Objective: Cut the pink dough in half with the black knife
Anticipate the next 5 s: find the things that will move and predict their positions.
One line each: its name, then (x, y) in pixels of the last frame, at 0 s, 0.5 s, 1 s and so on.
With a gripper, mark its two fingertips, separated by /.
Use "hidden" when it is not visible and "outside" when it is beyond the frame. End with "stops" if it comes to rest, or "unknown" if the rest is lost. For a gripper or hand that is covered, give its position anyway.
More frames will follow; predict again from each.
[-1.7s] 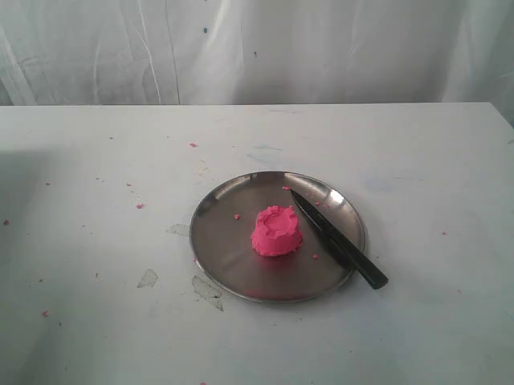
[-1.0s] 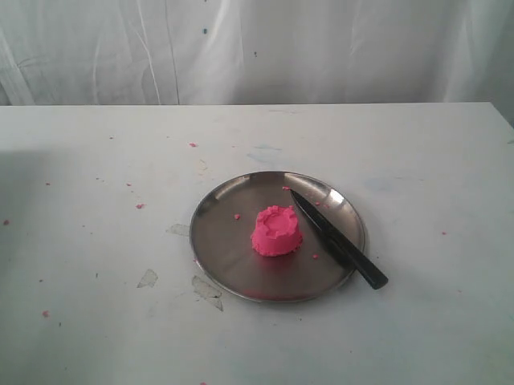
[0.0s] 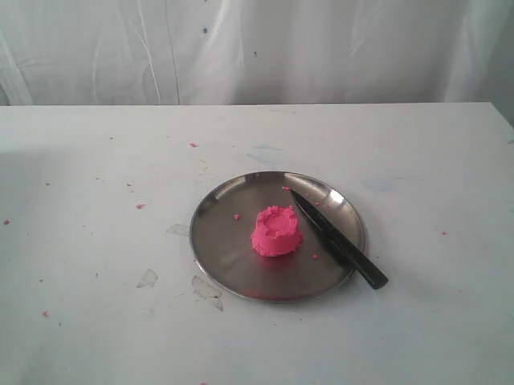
black knife: (338, 238) (338, 238) (338, 238) (338, 238) (338, 238) (338, 239) (336, 239) (335, 240) (334, 240) (335, 235) (337, 227)
robot's right gripper: outside (501, 219)/(501, 219) (455, 278)/(455, 278) (355, 243)/(377, 252) (354, 250)/(368, 265) (352, 262)/(366, 277) (342, 271)/(358, 285) (343, 272)/(357, 284) (343, 272)/(357, 285) (346, 280)/(356, 288) (348, 281)/(356, 288)

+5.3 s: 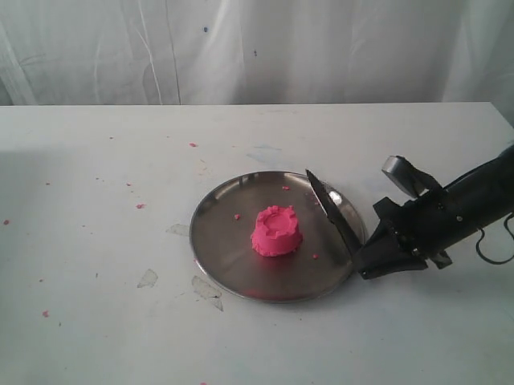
black knife: (339, 222) (320, 130) (322, 74) (355, 72) (375, 67) (374, 64) (374, 72) (369, 106) (344, 185) (322, 220) (314, 223)
robot's left gripper: outside outside outside outside outside outside (121, 107)/(123, 109) (258, 250)/(259, 253) (264, 221)/(265, 223) (281, 147)/(283, 149) (283, 172)/(284, 175)
robot's right gripper: (350, 265)/(358, 272) (339, 207)/(347, 212) (386, 149)/(402, 144) (390, 173)/(406, 169) (389, 166)/(405, 163) (384, 161)/(401, 159) (383, 160)/(400, 158) (391, 196)/(407, 191) (393, 283)/(408, 275) (361, 289)/(375, 280) (358, 285)/(370, 275)

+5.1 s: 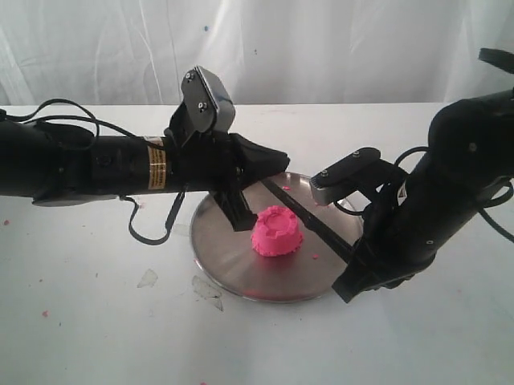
black knife: (313, 224) (308, 214) (304, 212) (302, 221) (304, 237) (310, 237) (309, 238) (307, 239) (305, 240) stops
robot's left gripper: (286, 162)/(287, 164) (274, 177)/(276, 179) (278, 155)/(280, 157) (281, 162)/(283, 164) (268, 180)/(269, 182) (270, 191)/(272, 193) (271, 191)/(272, 193) (268, 193)/(270, 195) stops
robot's right gripper: (358, 285)/(370, 275) (351, 277)/(363, 267) (347, 277)/(359, 268) (344, 280)/(357, 270) (352, 291)/(364, 281) (358, 289)/(370, 280) (357, 291)/(369, 281) (351, 295)/(363, 285) (351, 295)/(363, 286) (350, 301)/(362, 292) (350, 301)/(362, 292)

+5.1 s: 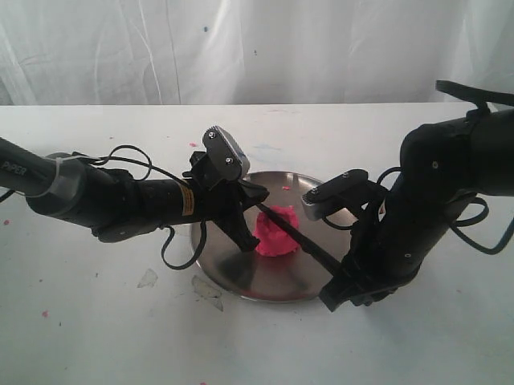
robot's left gripper: (265, 194)/(267, 196) (265, 194)/(267, 196) (264, 193)/(266, 195) (258, 192)/(260, 194) (263, 193)/(265, 194) (263, 195)/(265, 196) (262, 196)/(264, 198) (261, 197)/(262, 199) (260, 198)/(262, 200) (259, 202)/(261, 203) (259, 204)/(260, 206)
robot's right gripper: (350, 301)/(362, 292) (347, 306)/(359, 297) (347, 307)/(359, 298) (346, 307)/(359, 298) (346, 307)/(359, 298) (346, 306)/(358, 298) (345, 308)/(357, 299) (344, 306)/(356, 297) (344, 305)/(356, 297) (343, 304)/(355, 295) (343, 309)/(355, 301)

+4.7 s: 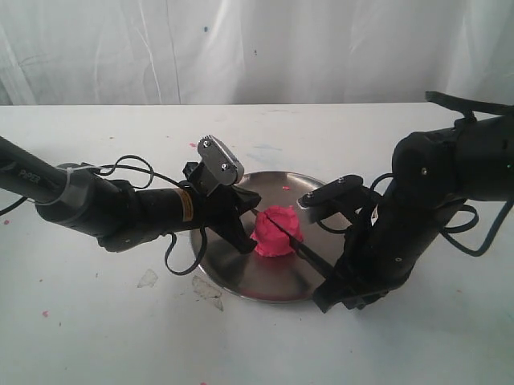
black knife: (298, 247) (297, 250) (296, 252) (296, 252) (295, 252) (295, 252) (289, 259) (278, 270) (270, 278) (282, 267) (295, 251)
pink dough half: (271, 237) (270, 237) (270, 237) (270, 237) (270, 237) (270, 237) (262, 243) (247, 253) (234, 261) stops
robot's left gripper: (259, 203)/(261, 204) (258, 205)/(260, 207) (257, 207)/(259, 209) (258, 211)/(260, 212) (264, 172)/(265, 174) (116, 64)/(120, 66) outside outside outside outside outside
robot's right gripper: (343, 304)/(355, 295) (342, 311)/(355, 303) (342, 311)/(354, 303) (342, 312)/(355, 303) (341, 312)/(353, 304) (341, 312)/(353, 304) (346, 322)/(358, 314) (345, 330)/(357, 322) (321, 341)/(332, 331) (333, 325)/(345, 316) (343, 317)/(354, 307)

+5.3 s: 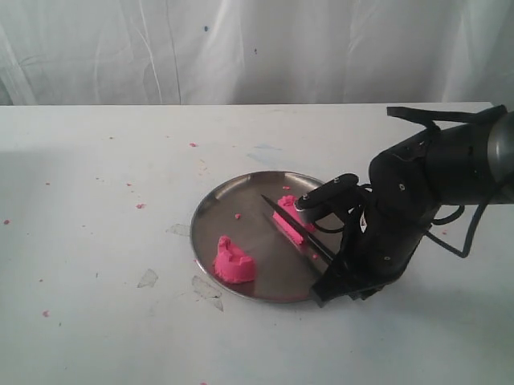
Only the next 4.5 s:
black knife: (304, 233) (329, 140) (353, 47) (373, 107) (375, 163) (349, 203) (333, 220) (330, 228) (333, 225) (327, 228)
robot's right gripper: (347, 296)/(359, 287) (330, 277)/(343, 270) (407, 116)/(423, 103) (432, 155)/(449, 150) (390, 201)/(405, 198) (366, 253)/(379, 250) (360, 276)/(373, 273) (359, 284)/(372, 281) (354, 273)/(367, 272) (352, 269)/(367, 267)

